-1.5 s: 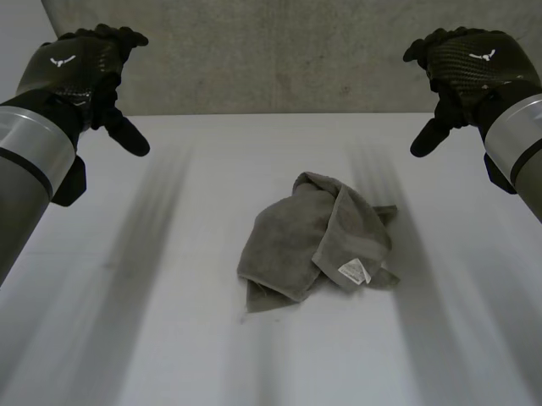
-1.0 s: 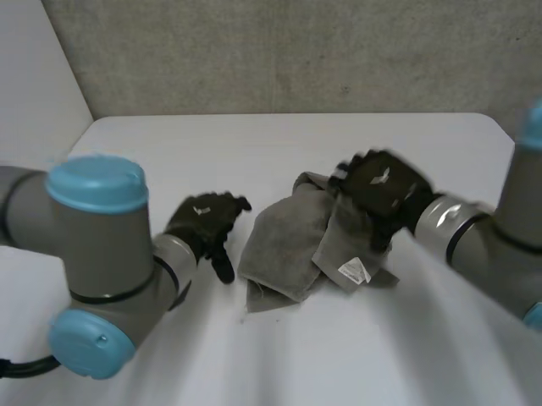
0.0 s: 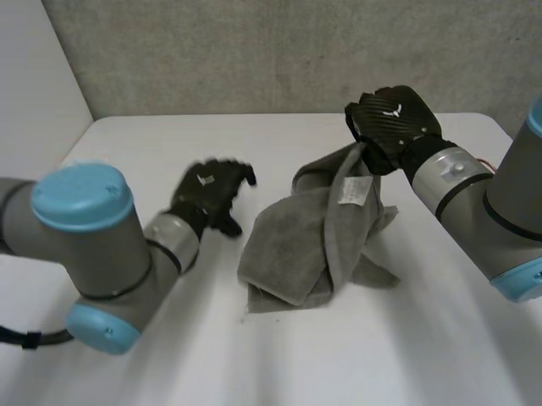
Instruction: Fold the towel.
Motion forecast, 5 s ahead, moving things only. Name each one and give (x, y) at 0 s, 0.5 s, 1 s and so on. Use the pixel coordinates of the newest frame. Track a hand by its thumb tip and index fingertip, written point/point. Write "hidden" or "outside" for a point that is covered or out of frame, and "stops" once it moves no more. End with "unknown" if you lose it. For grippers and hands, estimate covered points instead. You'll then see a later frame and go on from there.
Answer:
grey towel: (315, 234) (291, 216) (267, 199) (264, 189) (326, 208) (313, 211) (299, 213) (288, 215) (284, 212) stops
left hand: (237, 233)/(253, 181) (201, 188)/(215, 148) (165, 143)/(176, 115) (158, 130)/(168, 112) (240, 225)/(252, 205) (206, 236)/(218, 217) (173, 247)/(185, 228) (145, 253)/(157, 233) (139, 239)/(152, 217) stops
right hand: (369, 161)/(357, 139) (397, 150)/(385, 128) (424, 139)/(414, 118) (446, 133)/(438, 113) (439, 155)/(434, 134) (400, 200)/(392, 169) (361, 246)/(350, 204) (329, 277)/(317, 229) (326, 251)/(319, 212) (330, 236)/(323, 216) (331, 258)/(323, 231)

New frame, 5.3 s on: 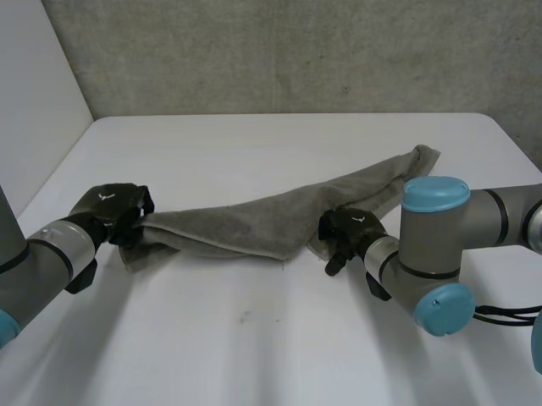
grey towel: (284, 214) (280, 211) (279, 210) (279, 210) (279, 210) (278, 210) (277, 211) (274, 212) (272, 212) (275, 214) (290, 219)
right hand: (330, 271)/(323, 236) (329, 249)/(321, 218) (326, 239)/(320, 217) (329, 238)/(322, 214) (332, 237)/(324, 212) (318, 240)/(314, 211) (318, 220)/(312, 202) (307, 236)/(301, 206) (300, 246)/(293, 215) (331, 220)/(321, 199) (395, 203)/(379, 184)

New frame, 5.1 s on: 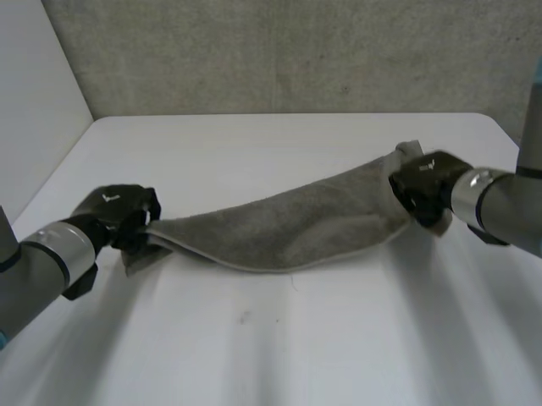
grey towel: (298, 222) (314, 231) (316, 231) (289, 203) (282, 213) (276, 78) (267, 117) (266, 200) (271, 215) (276, 230) (276, 230)
left hand: (142, 242)/(155, 222) (152, 264)/(167, 243) (154, 266)/(169, 244) (111, 199)/(125, 177) (77, 171)/(93, 150) outside (112, 217)/(128, 196) (117, 215)/(135, 189) (125, 211)/(147, 177) (134, 207)/(158, 166) (114, 206)/(144, 138)
right hand: (417, 215)/(398, 194) (425, 303)/(400, 255) (441, 291)/(419, 247) (486, 171)/(473, 143) (498, 146)/(479, 120) outside (412, 224)/(395, 201) (415, 221)/(398, 194) (420, 215)/(401, 182) (424, 209)/(405, 170) (435, 206)/(415, 143)

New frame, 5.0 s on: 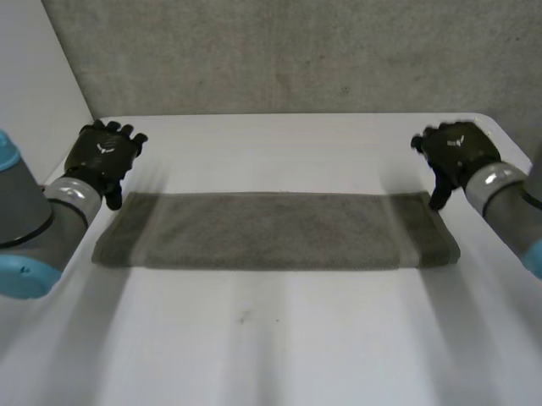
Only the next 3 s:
grey towel: (276, 230) (276, 230) (328, 239) (336, 245) (303, 247) (294, 245) (275, 242)
left hand: (114, 206)/(144, 138) (130, 222)/(152, 145) (128, 219)/(150, 140) (134, 217)/(158, 136) (172, 223)/(200, 143) (195, 229)/(222, 148) (169, 225)/(193, 139)
right hand: (435, 206)/(415, 143) (448, 269)/(431, 234) (458, 210)/(445, 180) (391, 212)/(369, 174) (332, 276)/(301, 230) (355, 272)/(333, 240) (272, 250)/(249, 217)

